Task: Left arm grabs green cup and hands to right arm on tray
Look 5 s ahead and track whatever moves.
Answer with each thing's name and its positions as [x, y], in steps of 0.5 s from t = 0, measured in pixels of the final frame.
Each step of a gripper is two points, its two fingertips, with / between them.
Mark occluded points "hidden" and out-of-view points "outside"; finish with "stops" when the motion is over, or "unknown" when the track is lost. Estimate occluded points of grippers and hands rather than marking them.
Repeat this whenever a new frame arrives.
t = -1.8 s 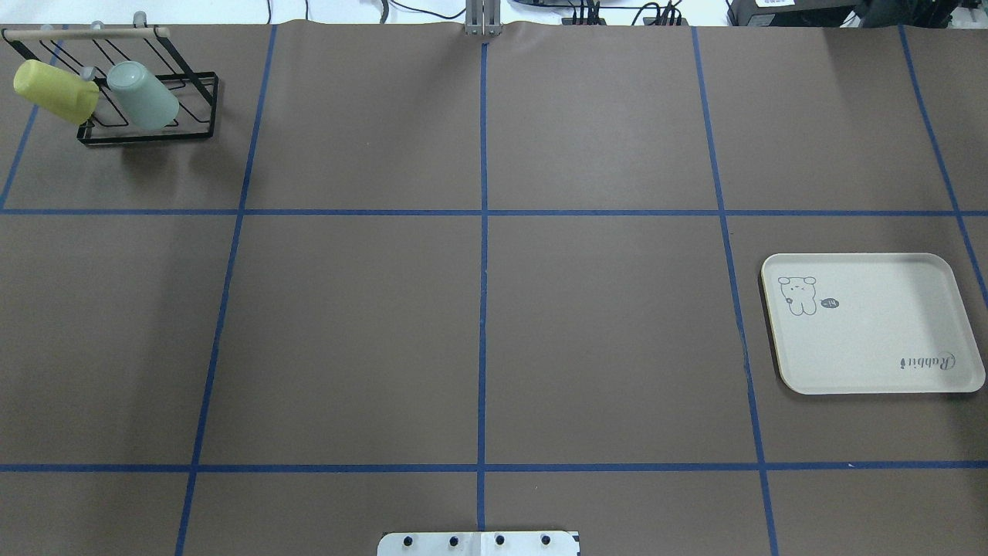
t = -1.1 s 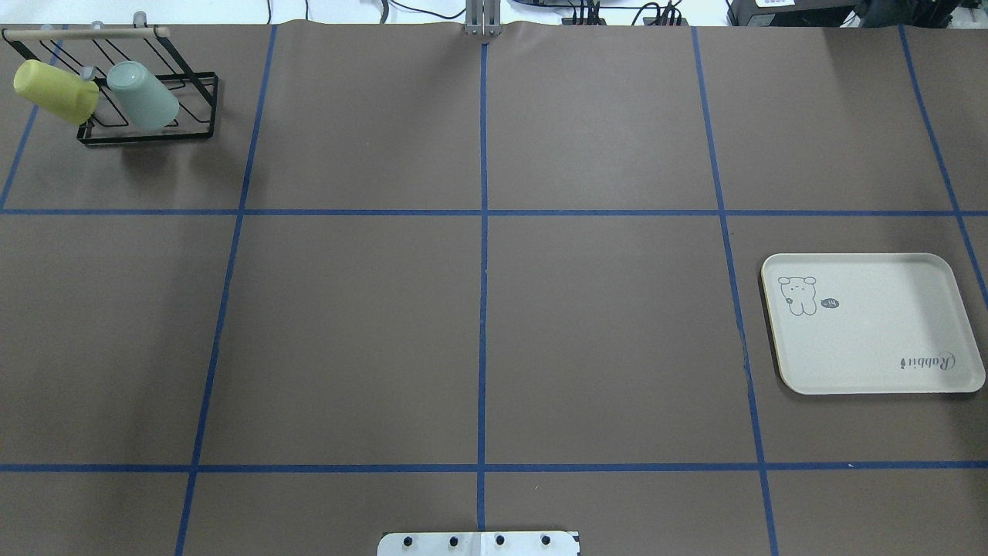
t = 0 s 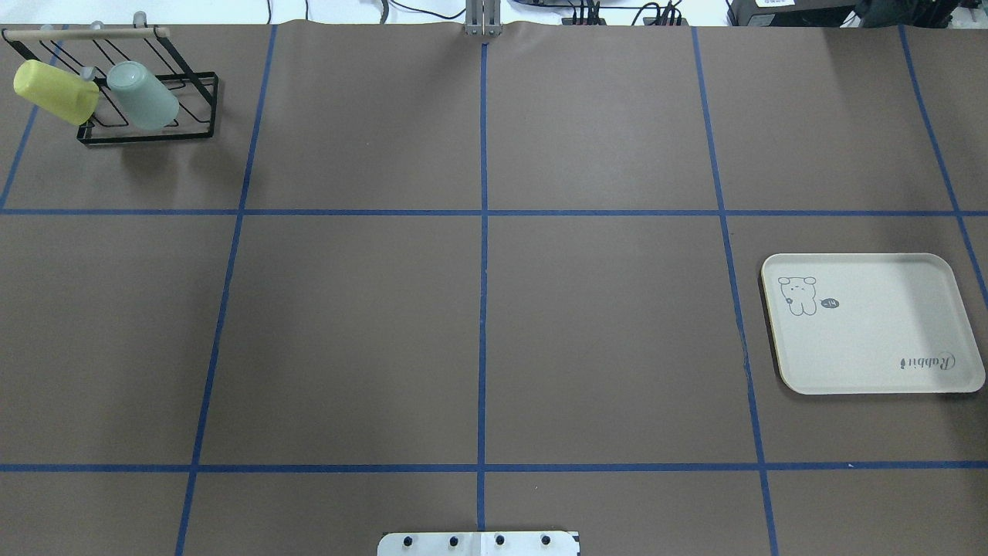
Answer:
pale green cup: [144, 94] [144, 94] [144, 94] [144, 94] [144, 94] [144, 94] [144, 94] [143, 94] [141, 93] [120, 63] [98, 30]
robot's left gripper: outside outside/[35, 94] [77, 96]/[139, 88] [113, 98]/[172, 92] [113, 102]/[171, 100] [117, 99]/[175, 97] [109, 92]/[166, 89] [110, 89]/[163, 87] [117, 85]/[158, 83] [94, 54]/[136, 50] [53, 9]/[102, 3]

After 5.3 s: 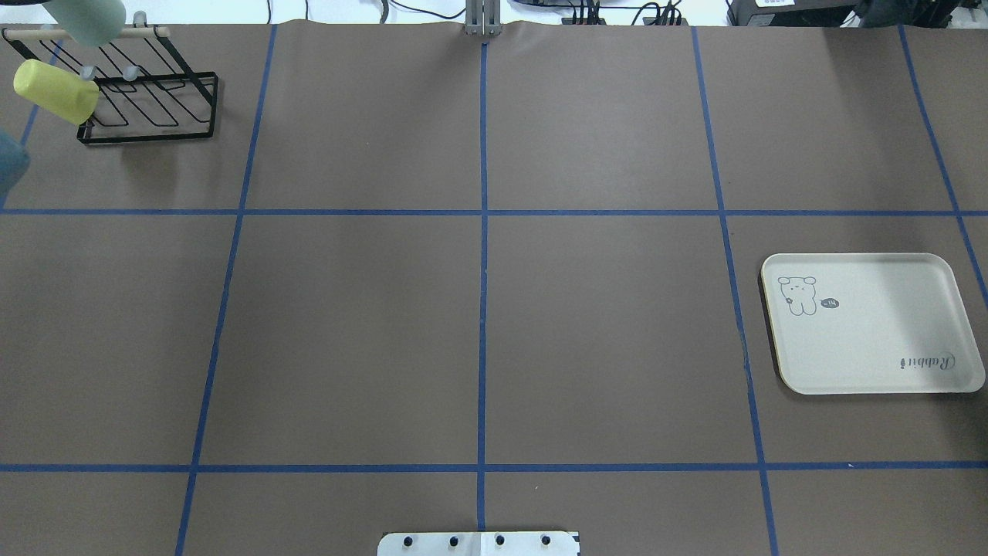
pale green cup: [83, 11] [161, 16] [266, 31] [339, 26] [396, 39] [446, 61] [475, 75] [478, 79] [481, 86] [501, 84] [529, 113]
robot's left gripper: outside [120, 8]/outside [239, 40]/[268, 3] [313, 48]/outside [390, 71]/[404, 13] [430, 95]/[447, 29] [442, 110]/[460, 38] [442, 114]/[459, 43] [446, 121]/[461, 48] [463, 123]/[478, 47] [489, 146]/[501, 69]
robot's right gripper: outside outside [879, 78]/[924, 104] [739, 31]/[771, 81] [670, 56]/[696, 106] [642, 80]/[658, 133] [650, 58]/[641, 129] [634, 83]/[613, 156] [615, 113]/[598, 181] [604, 115]/[588, 179] [600, 110]/[584, 175]

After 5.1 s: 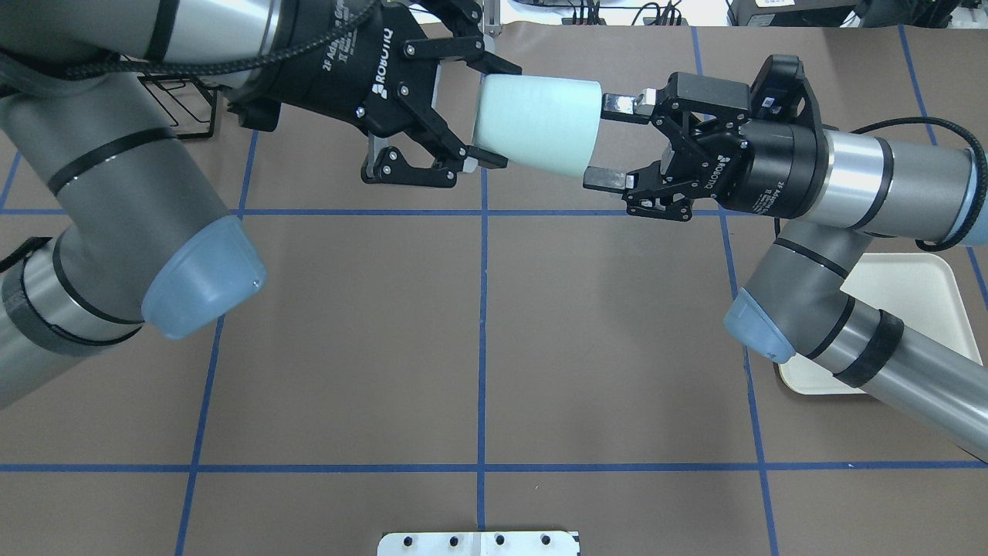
pale green cup: [537, 124] [543, 132] [548, 141] [546, 141] [547, 141] [551, 142] [551, 142] [547, 138] [543, 131] [538, 125] [535, 127]
robot's left gripper: [497, 160]/[510, 84] [508, 177]/[521, 102] [509, 177]/[521, 103] [508, 177]/[519, 104] [509, 178]/[521, 105] [514, 181]/[525, 108] [513, 180]/[523, 108] [509, 176]/[519, 104] [503, 163]/[511, 91] [502, 164]/[510, 88] [489, 174]/[498, 98]
robot's right gripper: [599, 109]/[584, 174] [592, 120]/[578, 182] [583, 130]/[571, 189] [585, 128]/[572, 188] [587, 123]/[574, 183] [586, 121]/[572, 181] [588, 123]/[574, 183] [592, 121]/[578, 181] [604, 124]/[587, 185] [596, 119]/[578, 181] [578, 112]/[557, 178]

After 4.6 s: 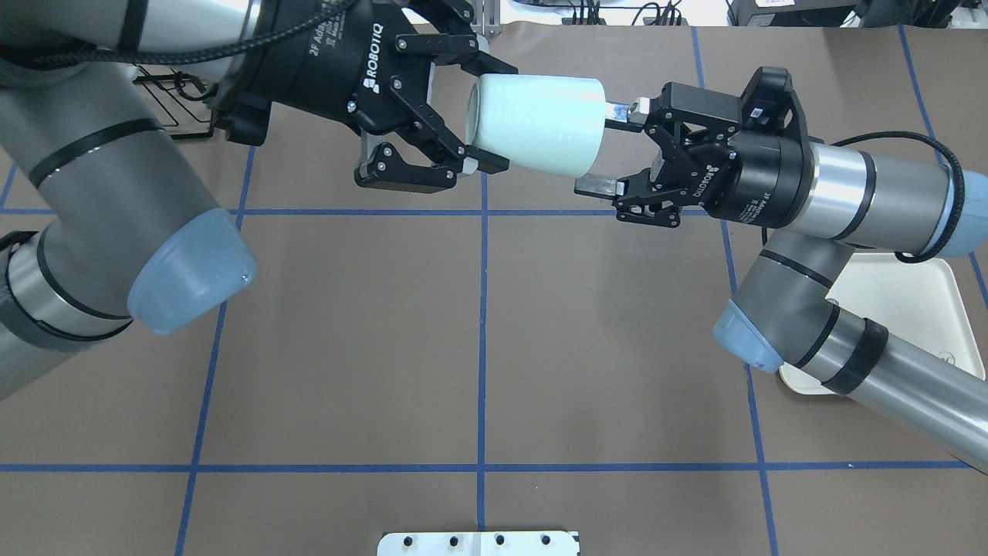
robot's left gripper: [499, 166]/[507, 90] [489, 174]/[497, 99] [491, 175]/[498, 100] [493, 176]/[500, 101] [495, 177]/[501, 103] [496, 178]/[503, 105] [496, 177]/[503, 104] [497, 177]/[504, 104] [497, 177]/[504, 104] [493, 183]/[502, 97] [483, 190]/[498, 83]
robot's right gripper: [593, 117]/[575, 180] [575, 114]/[554, 180] [568, 113]/[547, 181] [559, 122]/[541, 184] [550, 130]/[536, 181] [547, 134]/[534, 178] [544, 134]/[533, 173] [541, 135]/[531, 169] [537, 140]/[531, 162] [536, 147]/[533, 156] [541, 153]/[540, 157]

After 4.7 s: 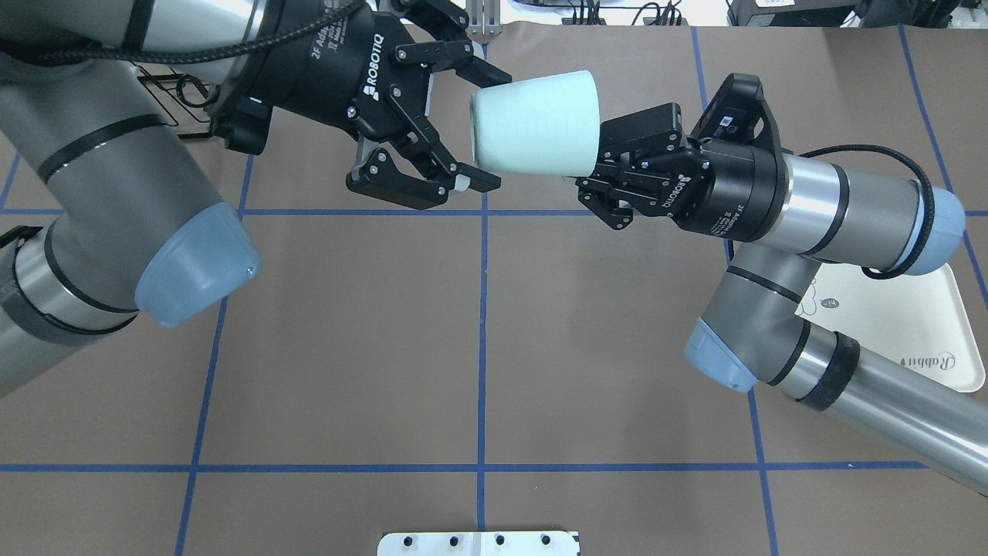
pale green cup: [536, 125] [570, 108] [604, 92] [656, 87] [724, 103] [787, 133] [887, 210] [899, 265] [889, 278] [879, 292] [872, 301]
robot's left gripper: [486, 190]/[499, 86] [480, 188]/[496, 81] [474, 185]/[496, 78] [447, 173]/[483, 78] [364, 106]/[408, 29] [286, 63]/outside [245, 38]/outside [239, 42]/outside [235, 48]/outside [231, 48]/outside [206, 52]/outside
robot's right gripper: [537, 151]/[536, 155] [552, 149]/[551, 153] [613, 101]/[613, 104] [664, 97]/[665, 99] [745, 108]/[747, 109] [828, 146]/[830, 146] [907, 205]/[910, 204] [913, 257]/[915, 256] [901, 275]/[903, 274] [888, 288]/[891, 286] [876, 291]/[913, 274]

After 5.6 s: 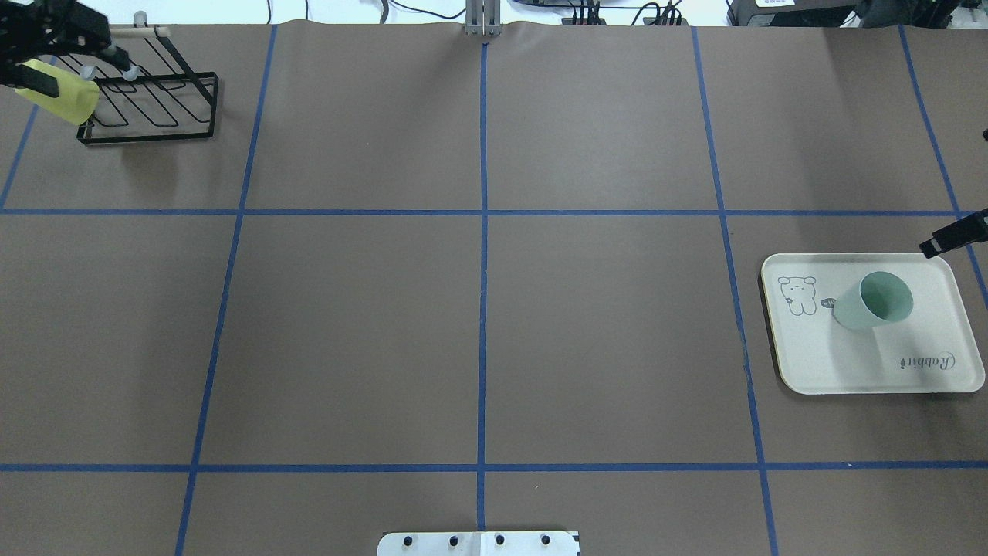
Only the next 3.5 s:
robot's left gripper: [53, 95]/[118, 75] outside outside outside outside outside stops
robot's right gripper: [927, 251]/[977, 235] outside outside outside outside outside stops

